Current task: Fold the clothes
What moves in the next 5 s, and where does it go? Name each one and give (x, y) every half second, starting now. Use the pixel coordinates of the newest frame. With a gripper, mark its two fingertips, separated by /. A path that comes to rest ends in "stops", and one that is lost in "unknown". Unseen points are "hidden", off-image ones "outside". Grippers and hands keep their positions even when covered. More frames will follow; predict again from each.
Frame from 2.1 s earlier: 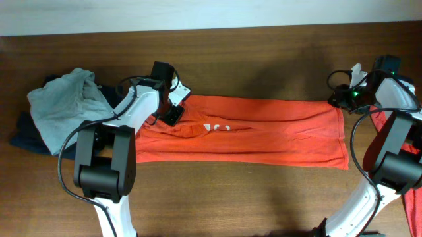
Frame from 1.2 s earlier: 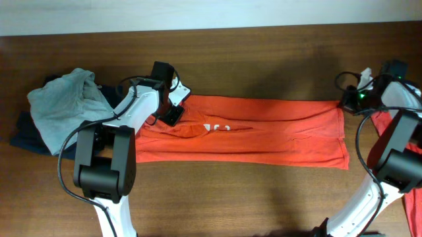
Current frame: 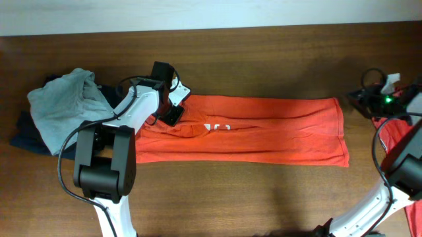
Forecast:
orange-red printed T-shirt: (243, 130) (243, 130) (243, 130) (243, 130) (243, 129) (243, 129) (243, 129) (242, 129) (244, 127) (247, 125) (229, 127)
robot's left gripper: (170, 117)/(176, 121) (170, 117)/(176, 121) (170, 117)/(176, 121) (170, 117)/(176, 121) (170, 117)/(176, 121) (170, 117)/(176, 120) (166, 114)/(179, 122) (163, 89)/(177, 97) (140, 67)/(157, 75) (121, 43)/(142, 52) (121, 44)/(142, 53)
robot's right gripper: (345, 94)/(349, 101) (330, 98)/(339, 102) (339, 98)/(341, 99) (345, 97)/(345, 97) (355, 97)/(355, 97) (351, 96)/(355, 104) (338, 119)/(351, 128) (325, 125)/(332, 129) (343, 117)/(344, 117) (315, 96)/(316, 97) (246, 111)/(247, 111)

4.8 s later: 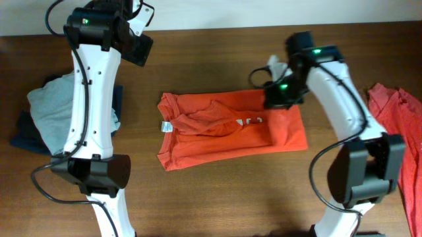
robot's left gripper: (121, 44)/(142, 53) (121, 44)/(143, 53) (122, 44)/(144, 53) (122, 45)/(144, 54) (122, 47)/(144, 57) (121, 49)/(144, 58) (121, 49)/(144, 58) (121, 50)/(144, 60) (97, 39)/(127, 50) (102, 50)/(132, 61) (86, 83)/(117, 84)
robot's right gripper: (269, 106)/(269, 106) (220, 119)/(229, 117) (258, 113)/(259, 113) (231, 110)/(232, 110) (241, 111)/(241, 111) (255, 134)/(255, 134) (216, 157)/(217, 157) (252, 118)/(252, 118) (203, 103)/(203, 103) (214, 103)/(215, 103) (222, 133)/(222, 133)

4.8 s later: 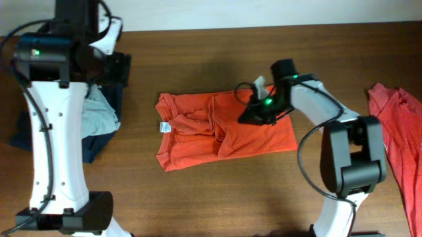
orange-red printed T-shirt: (226, 126) (226, 126) (226, 126) (226, 126) (228, 126) (210, 127) (204, 123) (223, 124) (226, 124) stops
robot's left gripper: (95, 67)/(124, 72) (109, 104)/(136, 102) (143, 129)/(166, 125) (159, 133)/(181, 130) (173, 133)/(180, 132) (153, 131)/(153, 131) (159, 108)/(159, 108) (216, 109)/(216, 109) (241, 124)/(249, 127) (227, 105)/(239, 110) (211, 132)/(211, 132)
robot's right gripper: (239, 120)/(239, 120) (203, 141)/(203, 141) (262, 92)/(264, 92) (282, 94)/(284, 94) (282, 95)/(284, 95) (282, 96)/(284, 96) (282, 96)/(284, 96) (286, 99)/(288, 99) (290, 102)/(293, 103) stops

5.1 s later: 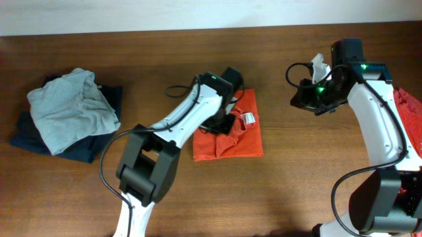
orange-red printed T-shirt: (228, 124) (227, 125) (227, 125) (227, 125) (227, 125) (227, 125) (227, 124) (227, 124) (232, 125) (236, 127) (238, 127)
robot's left gripper: (220, 133)/(220, 133) (238, 148)/(238, 148) (199, 103)/(199, 103) (231, 89)/(231, 89) (203, 93)/(203, 93) (234, 101)/(234, 101) (224, 84)/(230, 87) (183, 110)/(200, 111) (201, 120)/(220, 116) (211, 129)/(220, 123) (212, 129)/(222, 122)
robot's right gripper: (292, 103)/(296, 104) (293, 103)/(298, 104) (293, 103)/(298, 104) (293, 103)/(298, 104) (293, 102)/(298, 104) (293, 102)/(298, 103) (292, 102)/(299, 104) (286, 101)/(305, 106) (284, 106)/(304, 110) (280, 106)/(299, 110) (261, 117)/(261, 117)

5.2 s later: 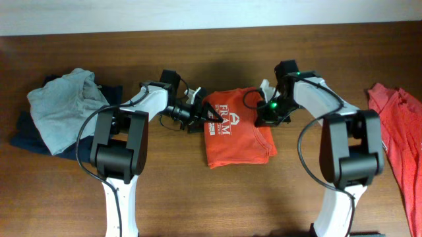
orange-red printed T-shirt: (238, 127) (241, 128) (227, 121) (201, 108) (156, 99) (103, 96) (78, 107) (76, 109) stops
robot's left gripper: (212, 129)/(223, 121) (217, 129)/(228, 122) (226, 132)/(227, 131) (193, 105)/(196, 104) (154, 98)/(157, 97) (82, 93)/(85, 91) (48, 118)/(61, 109) (18, 127)/(30, 117) (51, 104)/(51, 104) (49, 121)/(49, 121) (23, 83)/(36, 81)
robot's right gripper: (256, 125)/(256, 125) (255, 127)/(255, 127) (255, 128)/(255, 128) (274, 103)/(275, 103) (278, 100)/(278, 100) (278, 100)/(278, 100) (277, 98)/(278, 98) (278, 99)/(278, 99) (278, 99)/(278, 99) (277, 100)/(277, 100) (285, 75)/(286, 75)

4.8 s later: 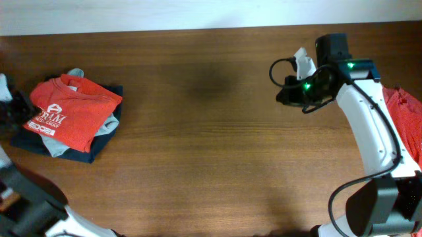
robot's left gripper: (39, 112)/(41, 111) (31, 88)/(71, 94) (40, 107)/(92, 114) (42, 111)/(94, 118) (42, 111)/(94, 118) (42, 111)/(94, 118) (42, 111)/(94, 118) (42, 111)/(94, 118) (43, 113)/(95, 119) (67, 72)/(117, 88) (110, 109)/(149, 122)
robot's right gripper: (278, 97)/(278, 97) (296, 81)/(329, 74) (310, 108)/(352, 104) (312, 111)/(354, 109) (318, 99)/(366, 86) (296, 157)/(333, 147) (286, 167)/(319, 157) (283, 179)/(314, 169) stops

